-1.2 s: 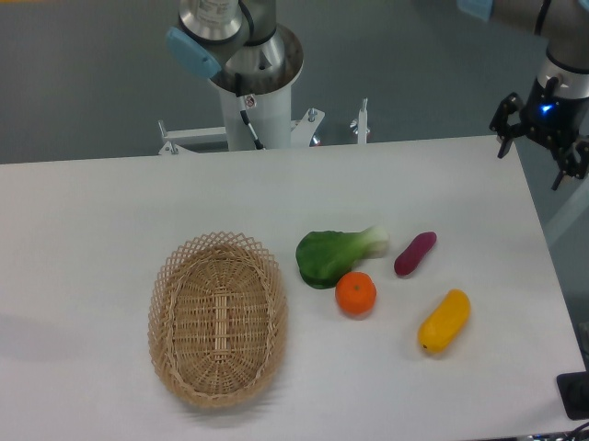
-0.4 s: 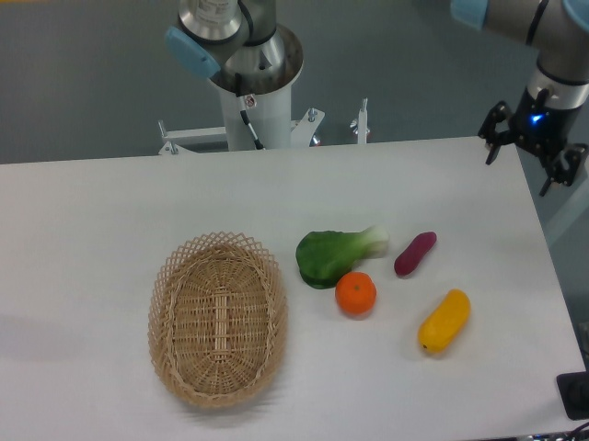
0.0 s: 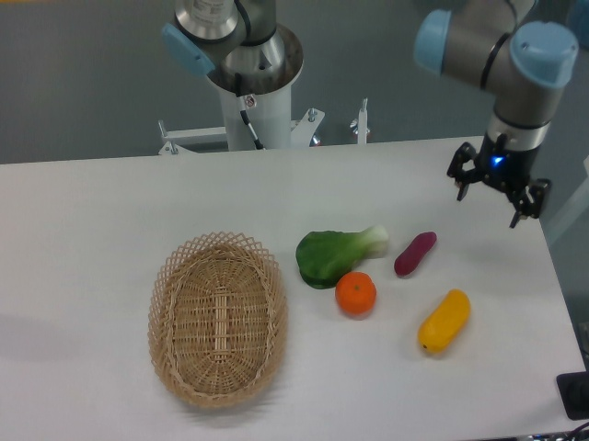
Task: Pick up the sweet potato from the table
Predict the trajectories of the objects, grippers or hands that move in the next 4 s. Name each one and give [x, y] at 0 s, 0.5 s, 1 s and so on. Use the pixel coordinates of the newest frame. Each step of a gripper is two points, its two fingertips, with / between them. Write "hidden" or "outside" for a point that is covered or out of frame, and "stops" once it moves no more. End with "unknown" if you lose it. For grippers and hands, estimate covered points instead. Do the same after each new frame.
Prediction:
purple sweet potato: [415, 254] [415, 254] [415, 254] [415, 254] [416, 256] [427, 254] [453, 237] [467, 224] [469, 221]
gripper: [515, 221]/[465, 197] [472, 241]/[430, 214] [449, 254]/[410, 227] [439, 260]/[401, 233] [435, 264]/[404, 242] [431, 254]/[423, 248] [462, 237]/[452, 231] [483, 219]/[471, 211] [480, 220]/[468, 213]

